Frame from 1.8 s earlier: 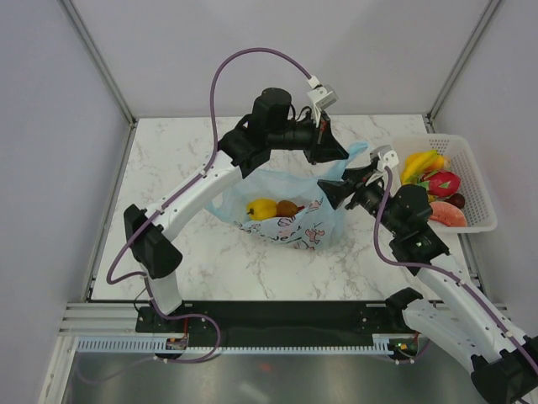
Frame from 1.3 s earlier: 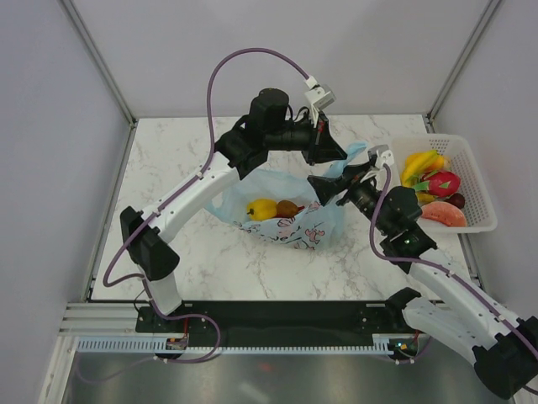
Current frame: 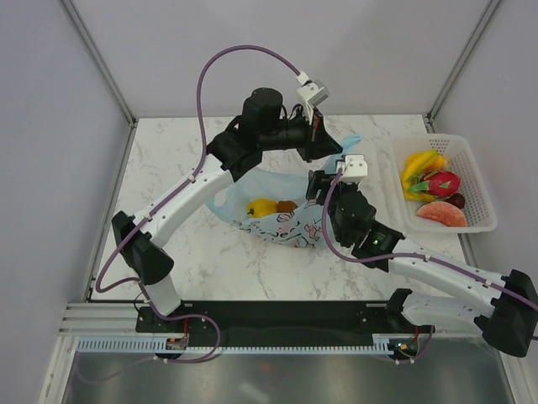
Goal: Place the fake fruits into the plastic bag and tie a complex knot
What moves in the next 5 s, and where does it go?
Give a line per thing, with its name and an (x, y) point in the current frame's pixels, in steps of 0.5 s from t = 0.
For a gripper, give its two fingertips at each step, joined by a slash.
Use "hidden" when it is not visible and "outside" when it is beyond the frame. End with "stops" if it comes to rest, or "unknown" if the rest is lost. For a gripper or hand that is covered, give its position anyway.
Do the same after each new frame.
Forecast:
light blue printed plastic bag: (282, 205) (284, 204) (287, 203) (290, 202) (290, 198) stops
left gripper: (343, 149)/(341, 151) (339, 150)/(334, 151) (306, 149)/(298, 151) (263, 166)/(256, 150) (244, 170)/(243, 155) (246, 163)/(245, 156) (258, 158)/(254, 153) (260, 159)/(253, 156) (239, 173)/(228, 173) (241, 196)/(228, 195) (249, 209)/(230, 196)
right gripper: (309, 171)/(321, 172) (319, 175)/(326, 174) (326, 174)/(330, 173) (328, 169)/(330, 168) (326, 167)/(329, 166) (325, 166)/(327, 165) (323, 166)/(325, 166) (322, 166)/(325, 165) (325, 164)/(327, 163) (324, 160)/(327, 159) (321, 159)/(324, 157)

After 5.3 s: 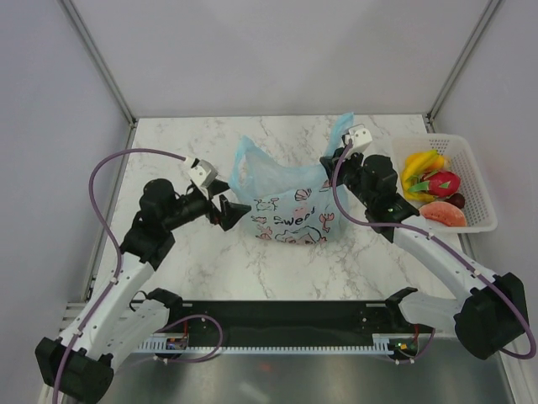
light blue printed plastic bag: (293, 198) (291, 197) (290, 197) (290, 199) (288, 200) (284, 202) (281, 202) (285, 201) (291, 197) stops
left gripper: (251, 208)/(230, 185) (256, 201)/(233, 172) (258, 198)/(233, 166) (257, 196)/(235, 161) (258, 192)/(236, 157) (260, 193)/(238, 157) (262, 197)/(240, 157) (267, 191)/(250, 163) (271, 179)/(269, 177) (270, 172)/(268, 170) (264, 172)/(262, 169)
right gripper: (319, 159)/(322, 157) (318, 158)/(321, 156) (317, 159)/(319, 157) (314, 161)/(316, 159) (307, 164)/(309, 162) (298, 169)/(300, 166) (287, 171)/(289, 168) (290, 167)/(292, 165) (313, 160)/(314, 159) (329, 162)/(331, 161) (324, 166)/(327, 165)

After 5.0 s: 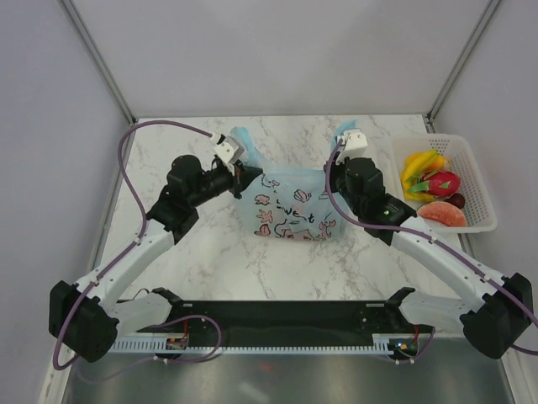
light blue printed plastic bag: (293, 196) (291, 203) stops
left gripper: (263, 172)/(261, 169) (267, 189)/(266, 187) (268, 194)/(266, 193) stops
right gripper: (324, 167)/(326, 165) (309, 171)/(312, 167) (305, 176)/(317, 161) (320, 153)/(335, 138) (289, 158)/(305, 147) (260, 165)/(274, 157) (259, 159)/(267, 155) (265, 145)/(268, 142) (258, 145)/(279, 130) (250, 161)/(269, 141) (252, 159)/(254, 155)

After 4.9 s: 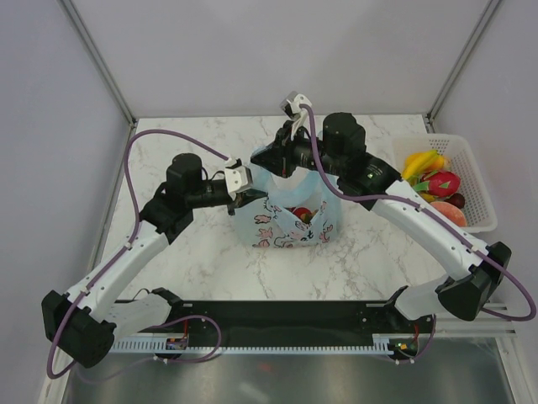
left gripper: (268, 195)/(266, 193) (270, 196)/(268, 194) (270, 200)/(260, 191) (266, 199)/(249, 167) (273, 195)/(252, 167) (277, 192)/(253, 167) (284, 187)/(254, 166) (288, 185)/(260, 172) (290, 182)/(265, 176) (288, 178)/(270, 174) (280, 174)/(275, 173)
right gripper: (250, 160)/(253, 157) (258, 151)/(261, 149) (259, 150)/(261, 147) (259, 150)/(261, 147) (260, 150)/(261, 147) (261, 149)/(263, 146) (263, 145)/(265, 142) (265, 143)/(267, 140) (266, 142)/(269, 139) (267, 145)/(277, 138) (273, 152)/(297, 136)

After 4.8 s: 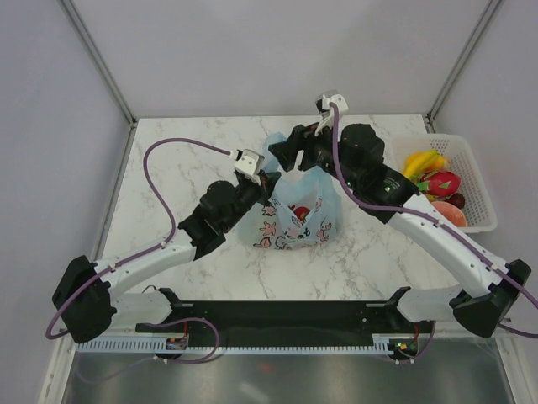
light blue printed plastic bag: (290, 203) (290, 204) (291, 205) (291, 205) (288, 201) (285, 196) (275, 187) (277, 192) (279, 195) stops
red fake fruit: (302, 215) (301, 214) (301, 214) (300, 214) hidden hidden hidden (288, 205) stops
left gripper: (282, 174)/(276, 173) (278, 175)/(273, 174) (274, 175)/(270, 174) (271, 175)/(267, 174) (267, 166)/(264, 165) (264, 158)/(262, 156) (278, 153)/(276, 151) (274, 174)/(272, 171) (277, 181)/(275, 179) stops
right gripper: (268, 148)/(292, 132) (282, 160)/(306, 144) (295, 173)/(321, 155) (306, 183)/(333, 164) (302, 174)/(317, 163) (299, 164)/(302, 162) (296, 164)/(299, 162) (292, 167)/(294, 165) (292, 174)/(295, 171) (296, 181)/(303, 170) (294, 193)/(312, 172)

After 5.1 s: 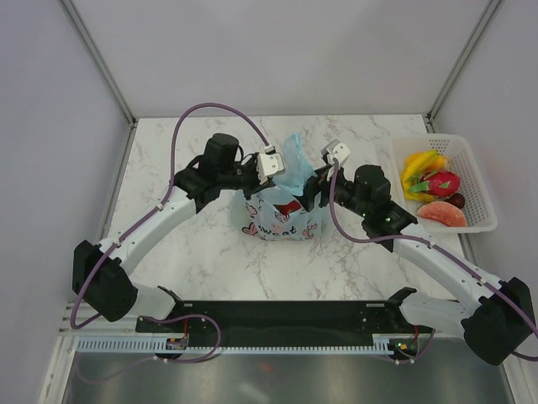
left gripper: (277, 184)/(275, 182) (276, 184)/(274, 181) (278, 185)/(276, 182) (276, 183)/(275, 181) (275, 182)/(273, 180) (275, 183)/(273, 180) (277, 180)/(275, 177) (281, 172)/(279, 169) (279, 169)/(277, 166) stops
right gripper: (293, 196)/(314, 173) (288, 198)/(317, 173) (282, 194)/(314, 172) (279, 186)/(306, 172) (282, 178)/(298, 172) (287, 174)/(291, 171) (291, 168)/(294, 166) (292, 171)/(296, 170) (296, 174)/(314, 162) (295, 185)/(322, 162) (303, 186)/(322, 162)

